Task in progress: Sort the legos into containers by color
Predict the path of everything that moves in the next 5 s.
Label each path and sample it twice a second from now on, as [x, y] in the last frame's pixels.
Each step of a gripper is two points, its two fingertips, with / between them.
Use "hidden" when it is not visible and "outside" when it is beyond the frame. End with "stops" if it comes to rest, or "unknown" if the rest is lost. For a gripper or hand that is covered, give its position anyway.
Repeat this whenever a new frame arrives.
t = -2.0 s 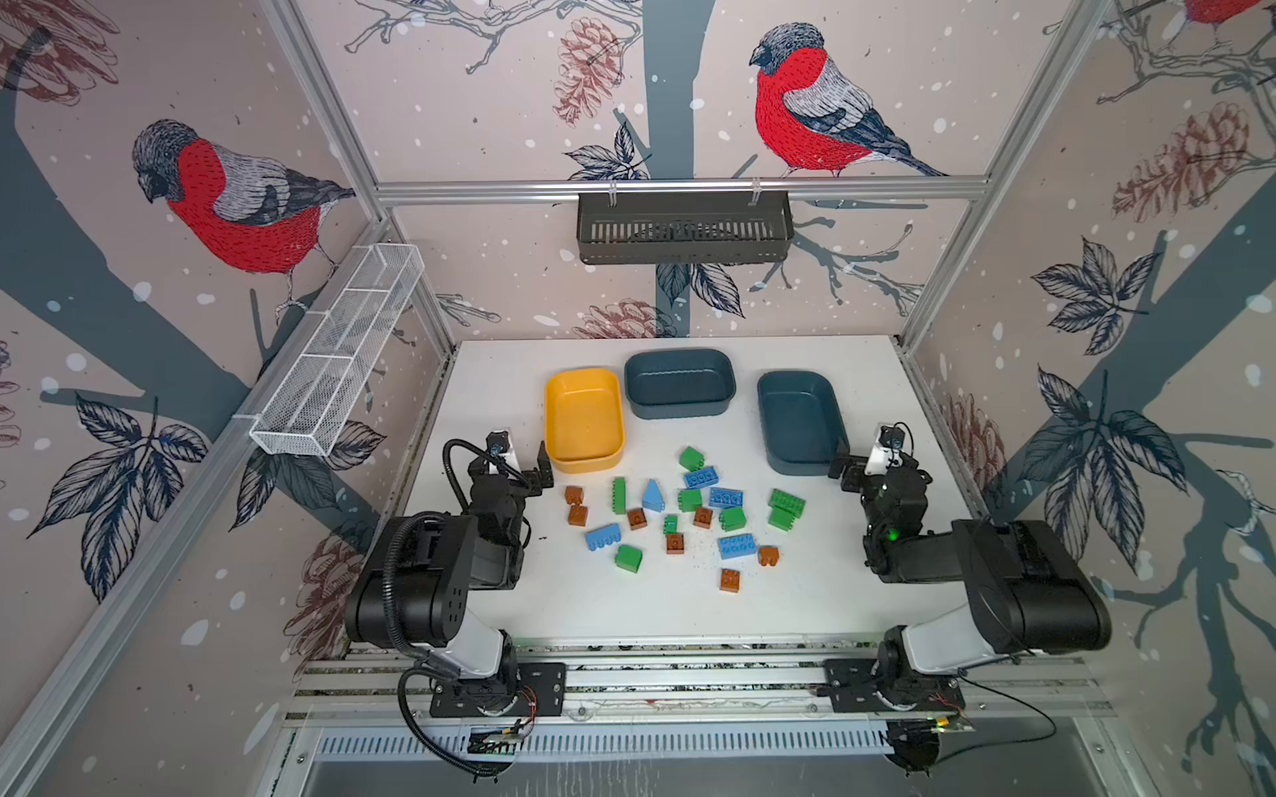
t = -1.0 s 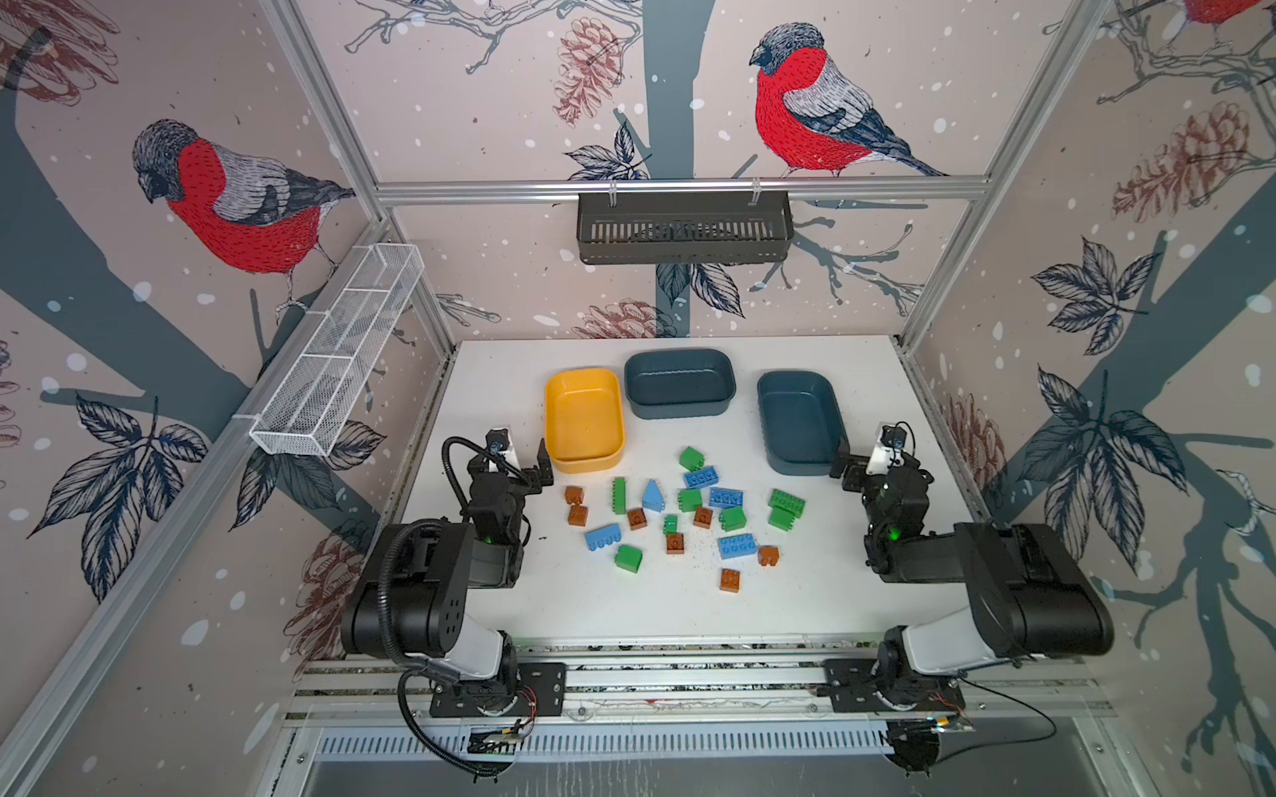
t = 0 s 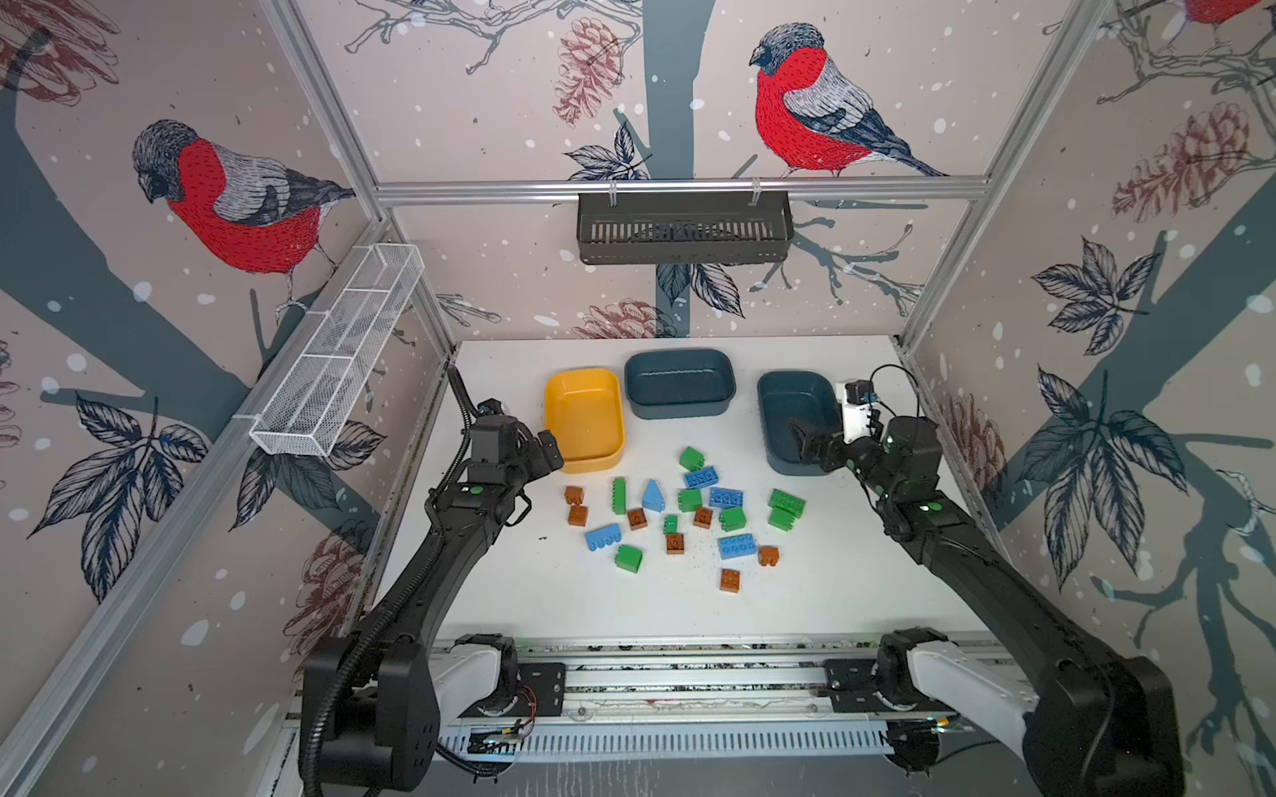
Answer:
robot's left gripper: [509, 456]/[553, 439] [542, 490]/[578, 469] [558, 501]/[583, 481] [565, 499]/[583, 483] [568, 498]/[579, 488] [567, 500]/[576, 492] [556, 451]/[567, 446] [564, 408]/[575, 406] [553, 404]/[576, 402] [547, 437]/[578, 432] [551, 511]/[584, 507]
robot's right gripper: [792, 420]/[838, 407] [753, 461]/[789, 438] [747, 469]/[782, 444] [748, 473]/[783, 449] [748, 476]/[783, 451] [749, 475]/[783, 450] [740, 471]/[768, 443] stops

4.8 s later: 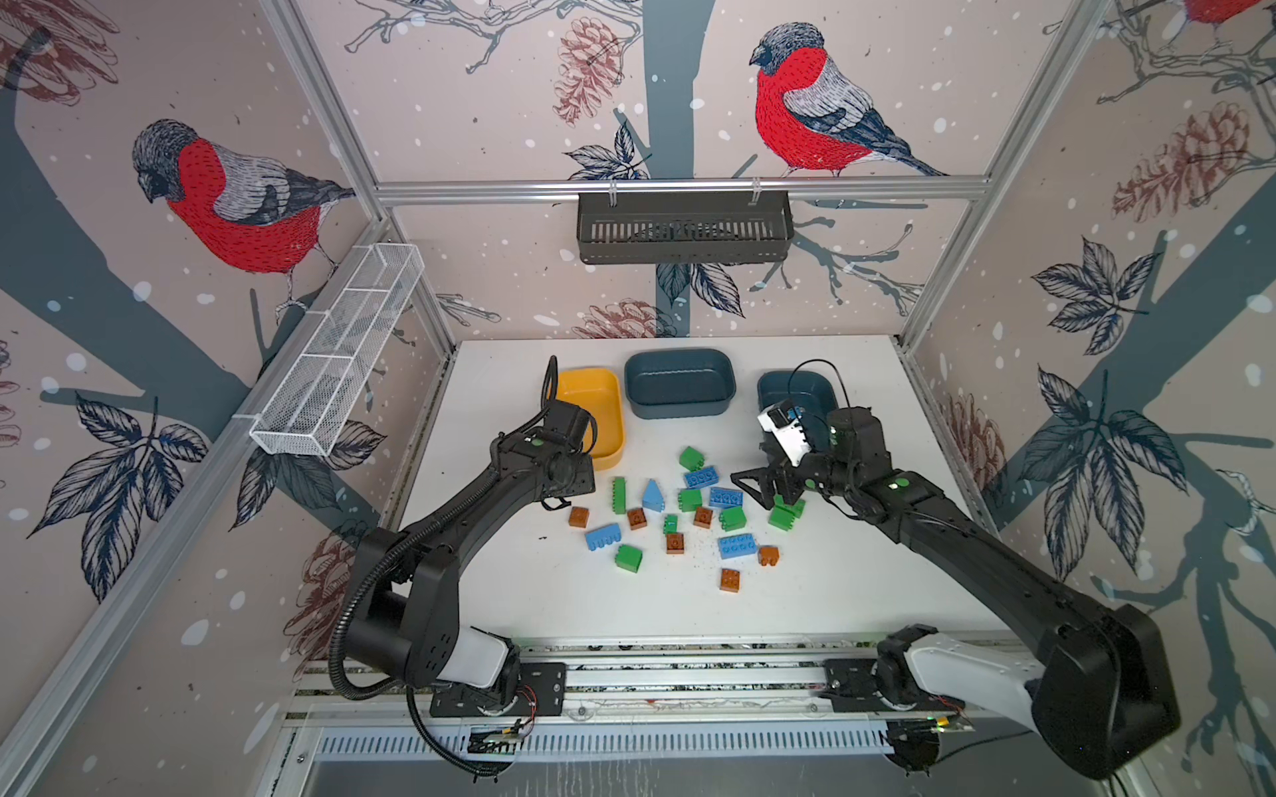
small brown lego brick: [578, 516] hidden hidden hidden [580, 406] hidden hidden [576, 402] [576, 402] [576, 402] hidden
robot's left gripper: [550, 483]/[584, 477] [561, 520]/[590, 517] [571, 518]/[584, 517] [577, 440]/[593, 439] [569, 398]/[583, 398] [567, 394]/[590, 394] [569, 410]/[599, 409] [593, 482]/[624, 480] [611, 495]/[628, 494] [620, 472]/[630, 472] [644, 380]/[654, 380]

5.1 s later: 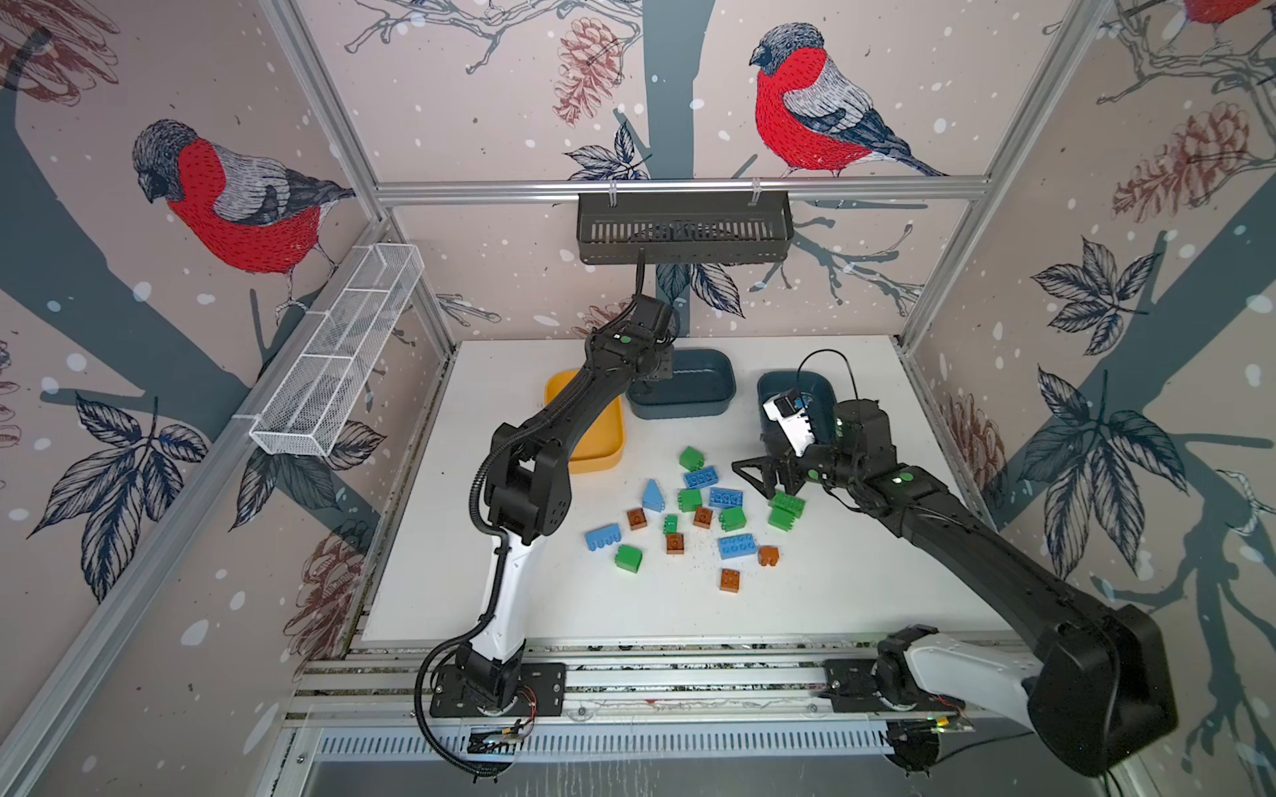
robot's left gripper: [647, 364]/[657, 365] [637, 365]/[646, 366] [628, 366]/[656, 366] [606, 410]/[637, 418] [603, 497]/[629, 516] [597, 520]/[617, 542] [596, 528]/[608, 544] [604, 521]/[611, 530] [642, 431]/[651, 437] [651, 375]/[661, 377] [667, 371]/[677, 372]
robot's right gripper: [734, 466]/[762, 439] [741, 457]/[770, 432] [743, 455]/[773, 431] [744, 459]/[774, 433] [745, 469]/[773, 442] [746, 473]/[775, 447] [746, 476]/[774, 451] [747, 475]/[775, 450] [744, 461]/[771, 436] [747, 438]/[775, 415] [753, 437]/[782, 416]

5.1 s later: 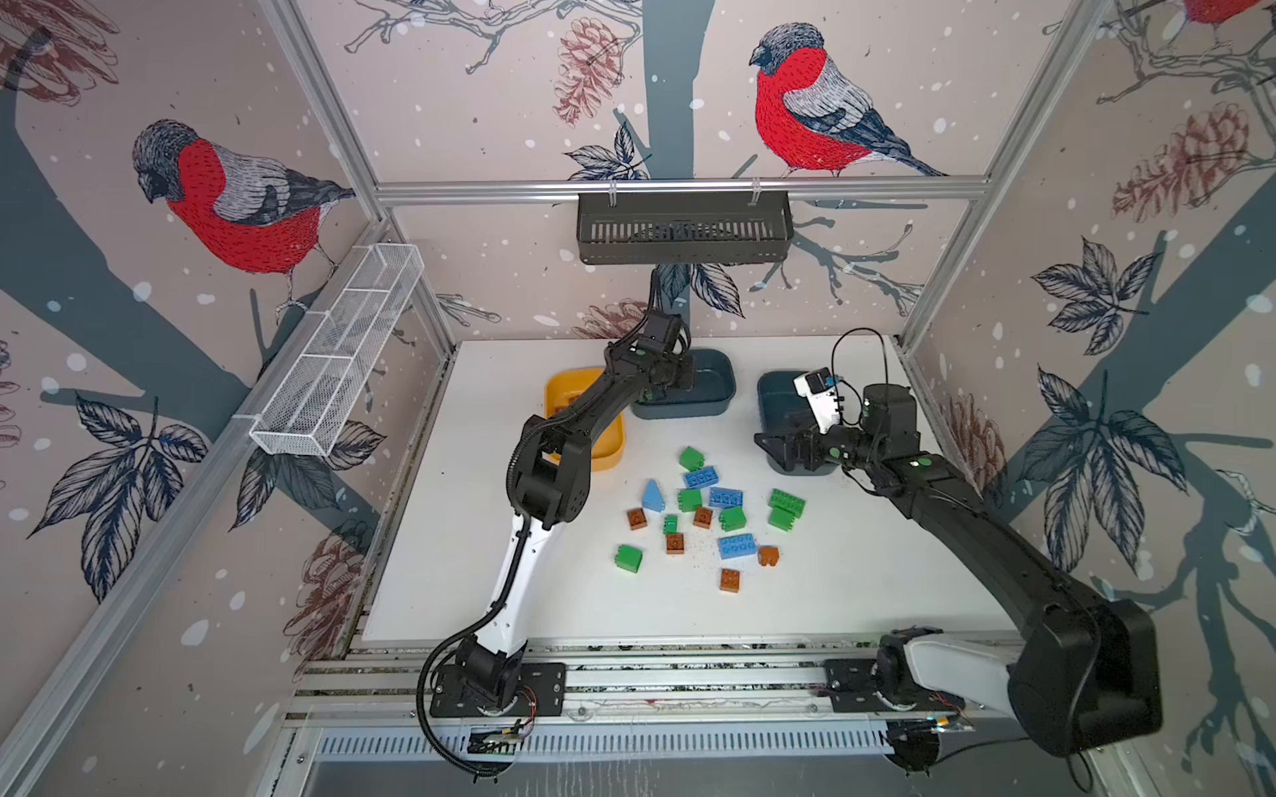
robot's left gripper: [684, 375]/[693, 375] [746, 386]/[756, 387] [771, 394]/[780, 394] [767, 380]/[794, 381] [719, 405]/[751, 411] [635, 501]/[668, 502] [622, 527]/[652, 522] [628, 518]/[648, 515] [623, 512]/[638, 510] [586, 428]/[602, 427] [576, 417]/[591, 417]
robot's right gripper: [756, 437]/[786, 417] [779, 434]/[813, 419] [789, 437]/[826, 423] [791, 436]/[828, 424] [791, 437]/[827, 424] [779, 449]/[812, 433] [769, 455]/[801, 439] [770, 455]/[803, 439] [769, 456]/[802, 440] [736, 467]/[759, 443] [708, 470]/[729, 443]

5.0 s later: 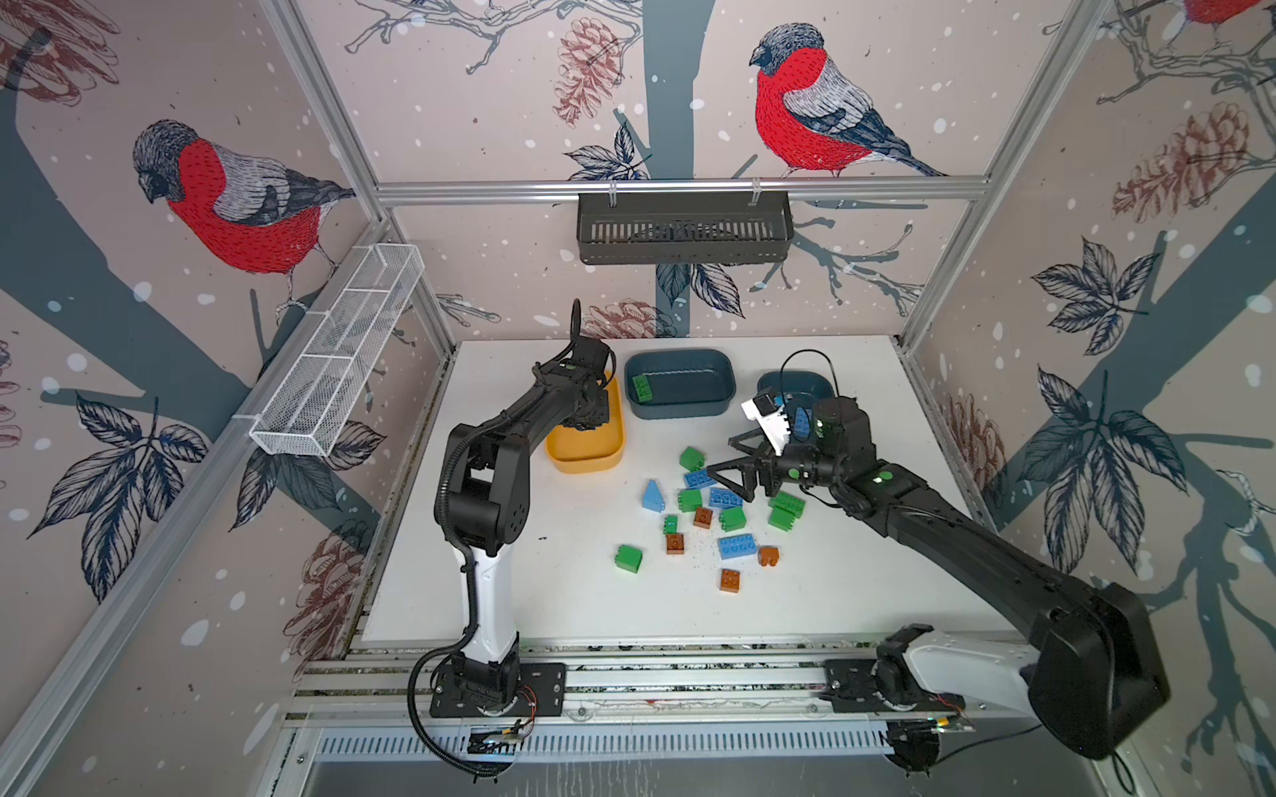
square green lego brick: [628, 558] [628, 558] [628, 558] [628, 558] [628, 558] hidden hidden hidden [668, 385] stops
robot's left gripper: [578, 417]/[592, 416] [565, 415]/[596, 414] [584, 481]/[620, 475] [592, 554]/[623, 528] [609, 573]/[634, 544] [626, 559]/[638, 546] [629, 454]/[642, 445] [640, 385]/[653, 379] [661, 377]/[674, 373] [641, 367]/[674, 362] [641, 448]/[679, 450]
robot's right gripper: [709, 470]/[730, 443] [698, 472]/[721, 445] [707, 472]/[731, 445] [717, 478]/[742, 450] [721, 487]/[745, 460] [723, 495]/[746, 468] [728, 483]/[752, 457] [738, 452]/[766, 431] [747, 442]/[778, 423] [749, 443]/[780, 424] [749, 456]/[779, 437]

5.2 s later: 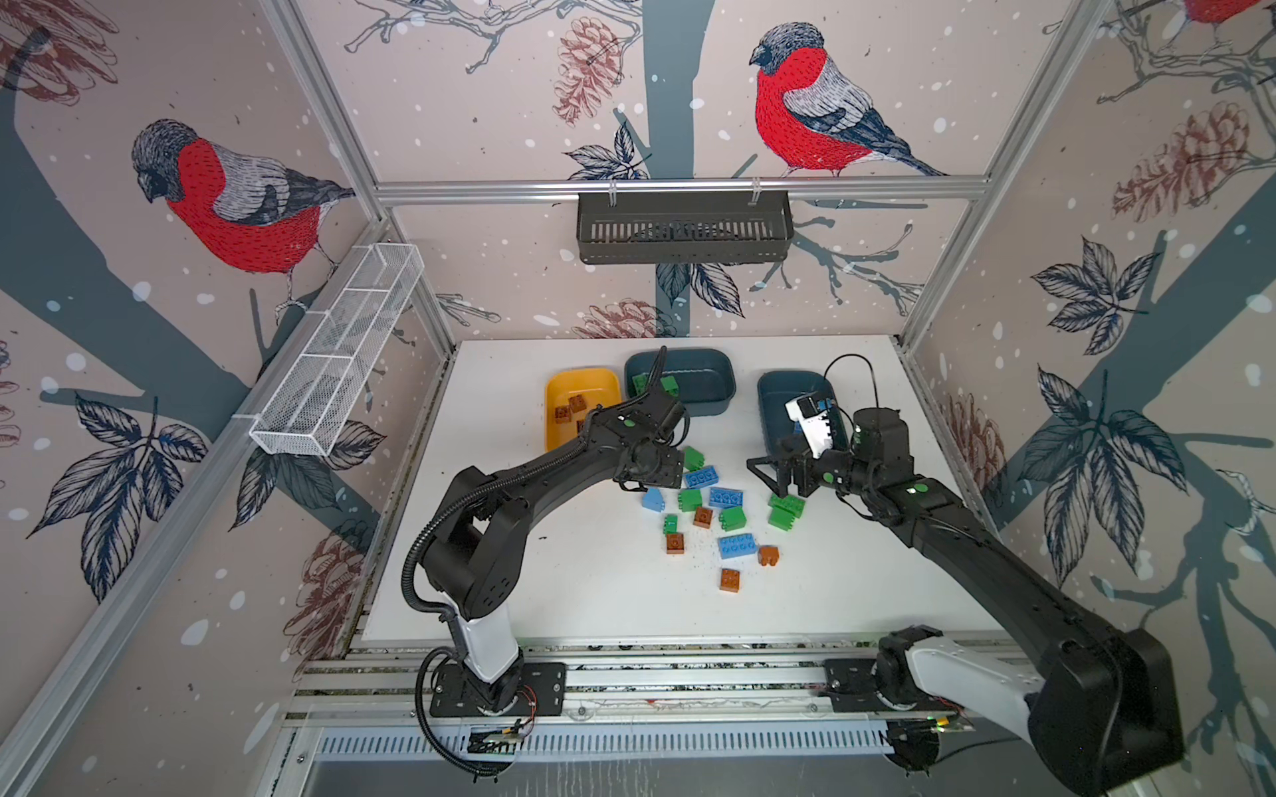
tapered blue lego brick: [652, 496] [652, 496] hidden hidden hidden hidden [786, 422] stops
robot's left gripper: [637, 472]/[674, 476] [644, 491]/[674, 499] [647, 498]/[667, 506] [660, 473]/[679, 479] [733, 400]/[752, 403] [778, 398]/[795, 400] [760, 381]/[799, 391] [688, 441]/[725, 450] [672, 456]/[706, 470] [673, 449]/[701, 460] [674, 451]/[692, 458]
robot's right gripper: [748, 463]/[778, 443] [748, 465]/[777, 445] [746, 466]/[775, 446] [746, 460]/[775, 440] [778, 430]/[815, 417] [800, 416]/[840, 409] [810, 418]/[853, 412] [798, 427]/[837, 420] [789, 437]/[826, 429] stops

